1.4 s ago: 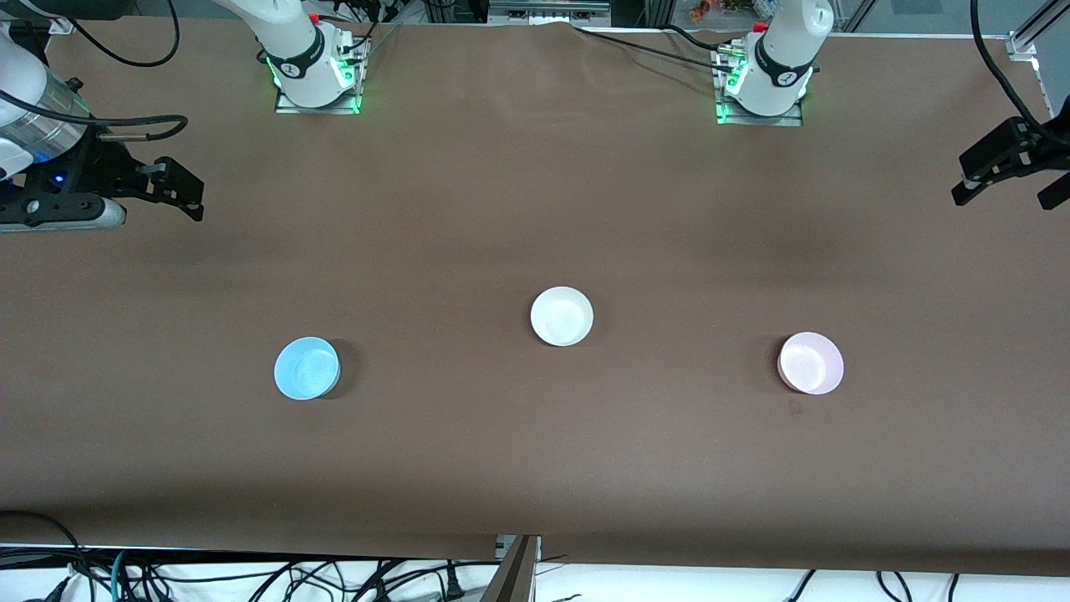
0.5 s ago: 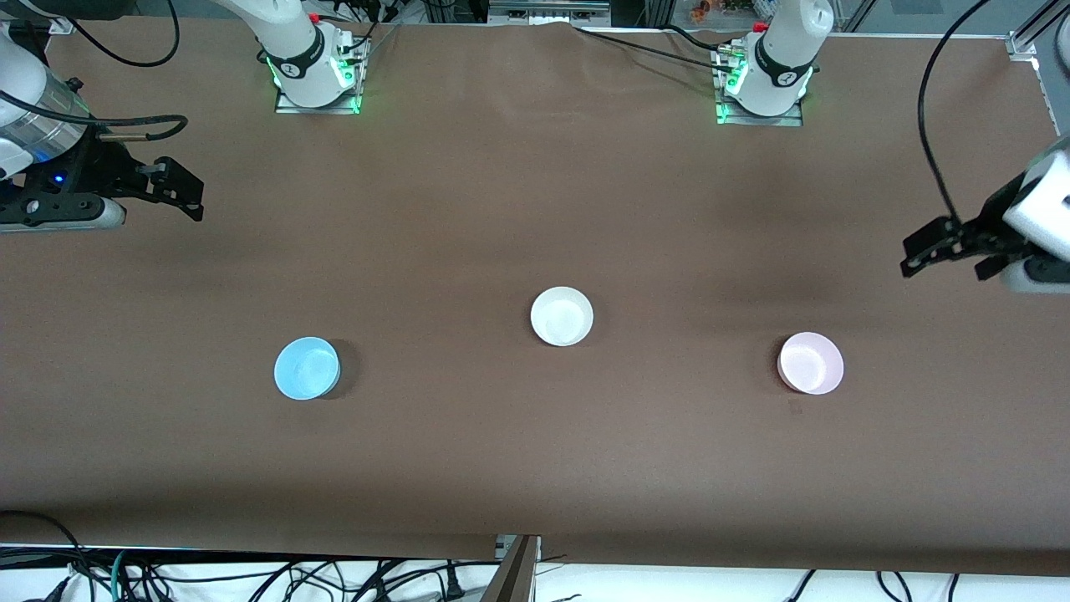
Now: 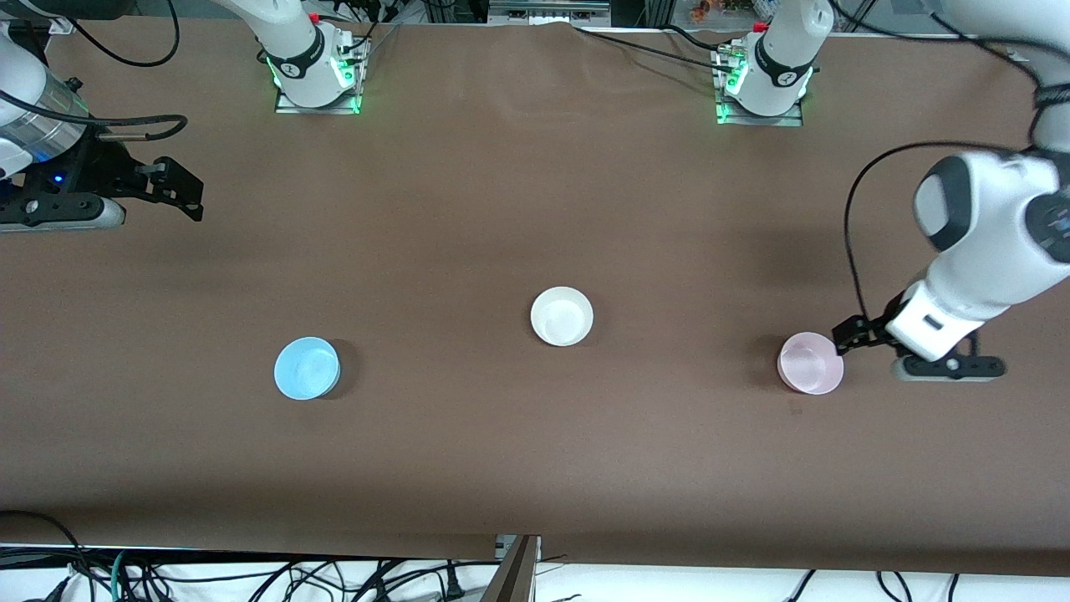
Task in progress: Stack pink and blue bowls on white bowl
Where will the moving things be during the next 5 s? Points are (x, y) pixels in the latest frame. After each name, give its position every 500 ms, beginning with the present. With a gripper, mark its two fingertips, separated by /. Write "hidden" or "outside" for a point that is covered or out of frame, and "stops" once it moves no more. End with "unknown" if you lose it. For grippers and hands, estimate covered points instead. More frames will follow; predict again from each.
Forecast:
pink bowl: (811, 363) (811, 363) (811, 363) (811, 363) (807, 359) (797, 360) (784, 362) (674, 343) (581, 343) (561, 333) (560, 315)
robot's left gripper: (839, 351)/(894, 351) (821, 364)/(869, 362) (824, 361)/(867, 360) (815, 361)/(855, 361) (827, 360)/(835, 360) (834, 366)/(835, 366) (825, 363)/(826, 363) (698, 333)/(700, 332) (603, 329)/(605, 328) (582, 320)/(584, 319) (583, 295)/(584, 294)
robot's right gripper: (126, 219)/(197, 216) (126, 219)/(196, 216) (126, 219)/(196, 216) (125, 219)/(196, 216) (125, 219)/(196, 216) (125, 219)/(196, 216) (124, 219)/(195, 216) (124, 219)/(194, 216) (124, 219)/(194, 216) (128, 224)/(198, 221) (161, 256)/(227, 254)

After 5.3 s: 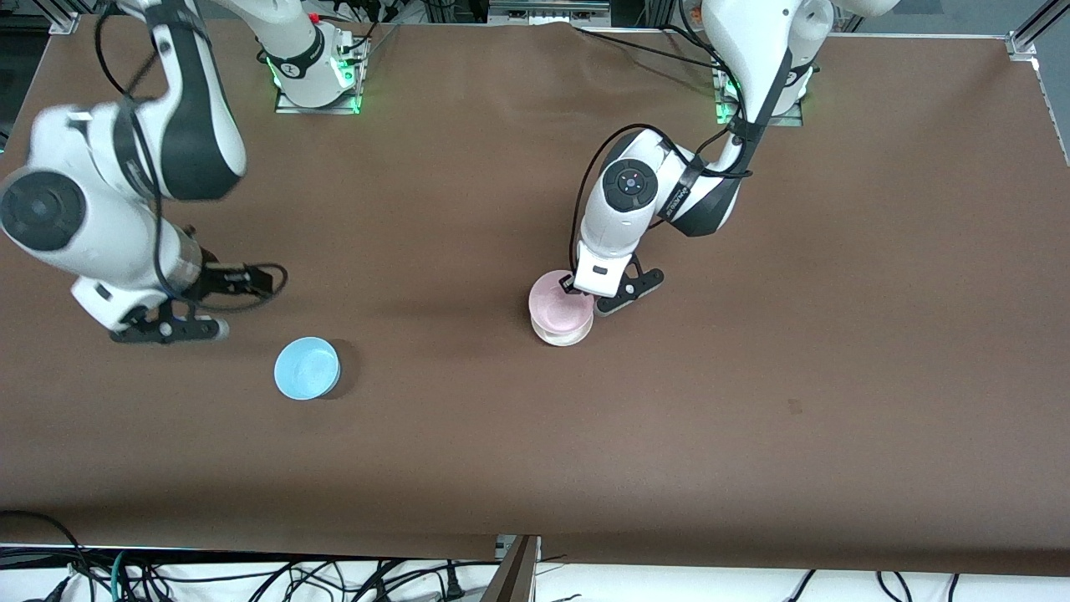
blue bowl: (308, 368) (308, 368) (308, 368) (307, 367) (306, 366) (324, 359) (416, 351) (528, 342) (550, 327) stops
robot's left gripper: (583, 290)/(584, 290) (577, 296)/(578, 296) (575, 302)/(576, 301) (574, 308)/(575, 307) (574, 320)/(584, 314) (603, 325)/(617, 316) (757, 288)/(777, 279) (863, 273)/(896, 268) (897, 231)/(945, 230) (894, 201)/(944, 202) (891, 160)/(956, 166)
robot's right gripper: (201, 294)/(260, 292) (234, 343)/(283, 340) (255, 352)/(292, 352) (265, 355)/(291, 355) (276, 358)/(283, 358) (292, 355)/(293, 355) (385, 336)/(386, 336) (510, 319)/(511, 320) (528, 305)/(529, 305) (538, 292)/(538, 293) (538, 294)/(539, 295)

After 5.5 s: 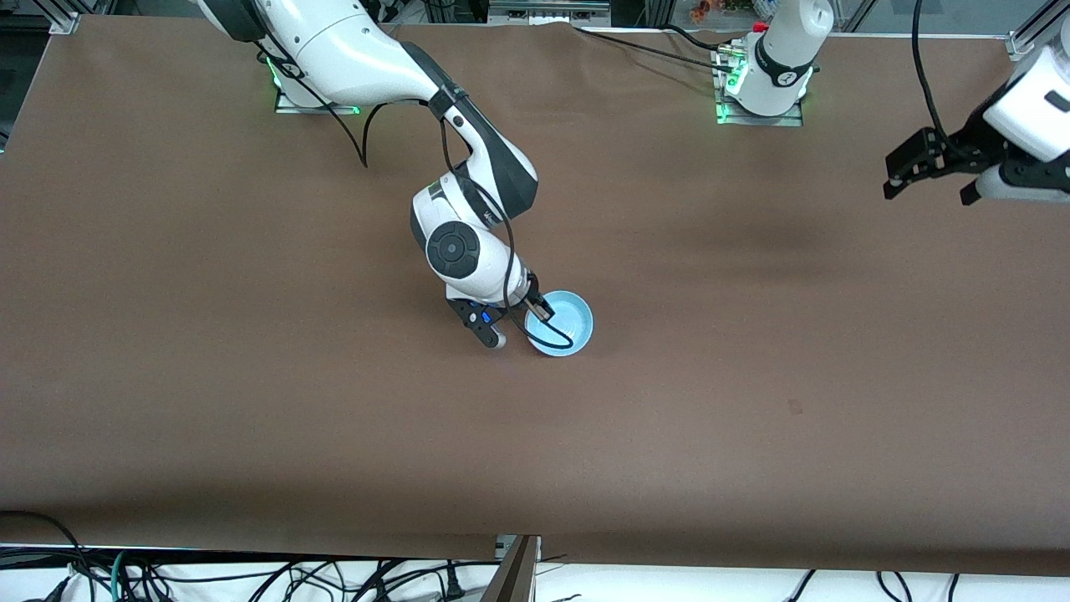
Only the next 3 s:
robot's left gripper: (888, 193)/(959, 198) (896, 211)/(969, 214) stops
robot's right gripper: (539, 302)/(540, 302) (537, 304)/(538, 305) (535, 304)/(544, 313) (512, 294)/(542, 326) (401, 294)/(443, 323) (226, 246)/(281, 259) (163, 216)/(222, 221)

